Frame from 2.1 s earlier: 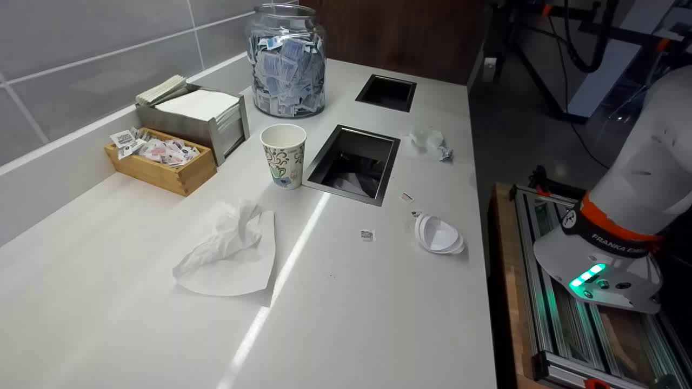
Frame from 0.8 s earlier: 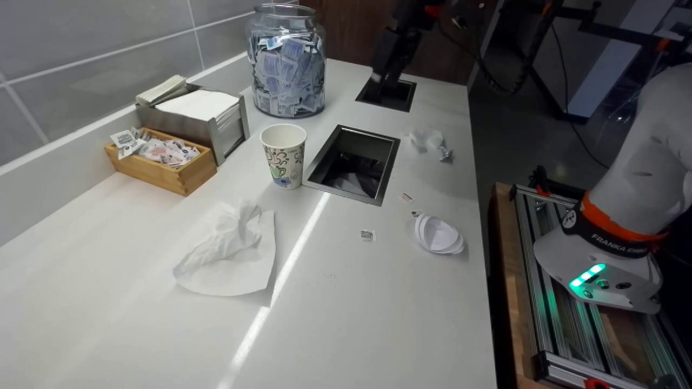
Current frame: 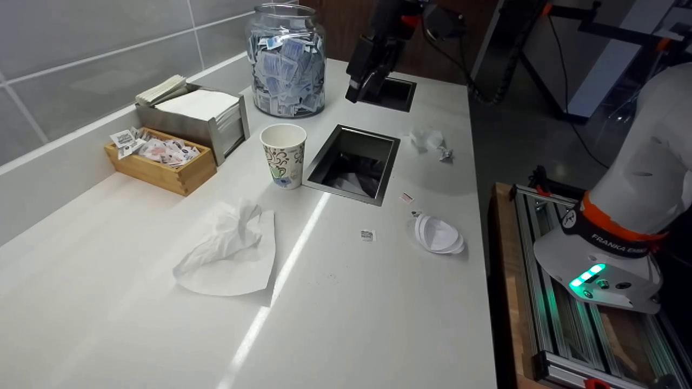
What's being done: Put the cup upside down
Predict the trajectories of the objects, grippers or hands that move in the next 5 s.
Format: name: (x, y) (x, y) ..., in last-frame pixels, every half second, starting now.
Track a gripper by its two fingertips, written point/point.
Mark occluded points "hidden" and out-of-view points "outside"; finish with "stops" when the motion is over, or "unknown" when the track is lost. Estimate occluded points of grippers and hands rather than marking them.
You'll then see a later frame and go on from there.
patterned paper cup: (284, 156) (284, 156) (284, 156) (284, 156) (284, 156) (278, 154) (267, 144) (261, 126) (261, 116) (260, 122) (267, 125)
gripper: (372, 93)/(352, 101) (354, 90)/(330, 96) (339, 103)/(312, 109) (332, 120)/(304, 127) (317, 132)/(293, 138) (294, 132)/(286, 133) (278, 124)/(277, 124) (271, 107)/(270, 107) (268, 95)/(267, 96) (267, 100)/(266, 101) (271, 105)/(270, 106)

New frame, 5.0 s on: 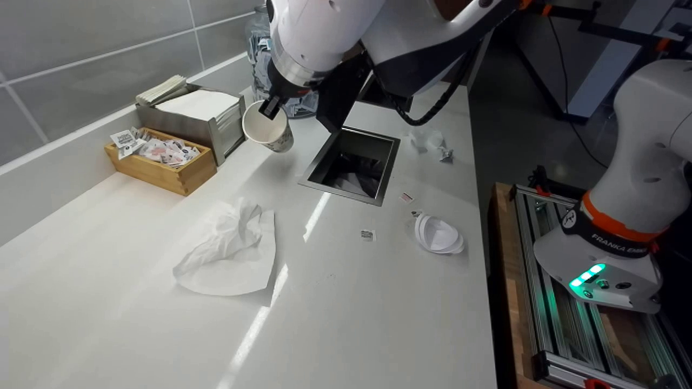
patterned paper cup: (267, 125) (266, 139) (262, 153) (257, 166) (245, 164) (235, 162) (244, 164) (238, 163) (234, 162) (239, 163) (242, 164)
gripper: (271, 105)/(270, 106) (269, 116)/(268, 119) (272, 108)/(262, 133) (275, 98)/(250, 131) (275, 102)/(238, 123) (276, 102)/(238, 121) (286, 121)/(245, 132) (279, 123)/(235, 118) (275, 131)/(232, 122) (271, 140)/(229, 129) (271, 150)/(232, 137)

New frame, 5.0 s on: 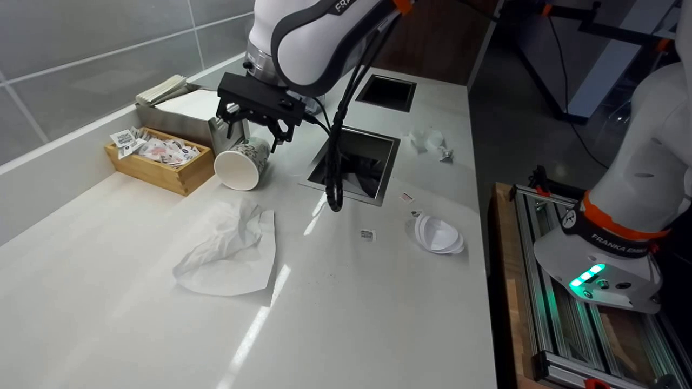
patterned paper cup: (242, 164) (239, 163) (244, 163) (247, 156) (250, 149) (257, 141) (274, 131) hidden hidden hidden hidden
gripper: (271, 150)/(232, 137) (272, 154)/(237, 143) (271, 152)/(245, 144) (271, 152)/(245, 144) (268, 144)/(241, 136) (283, 120)/(256, 114) (300, 104)/(273, 100) (306, 94)/(279, 92) (306, 99)/(280, 99) (304, 102)/(278, 102) (306, 102)/(266, 101)

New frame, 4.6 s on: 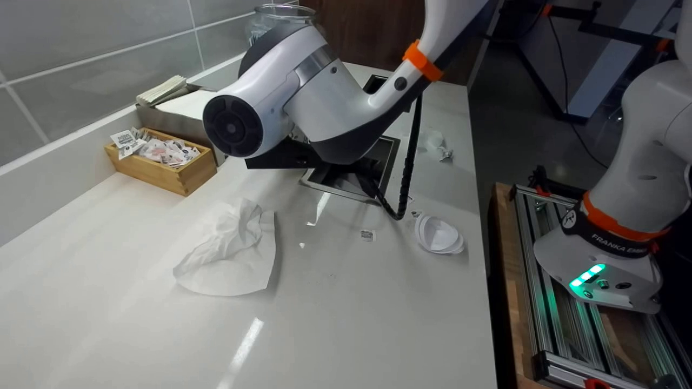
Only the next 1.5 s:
gripper: (306, 102)/(275, 103) (304, 101)/(265, 101) (296, 91)/(254, 86) (289, 79)/(244, 73)

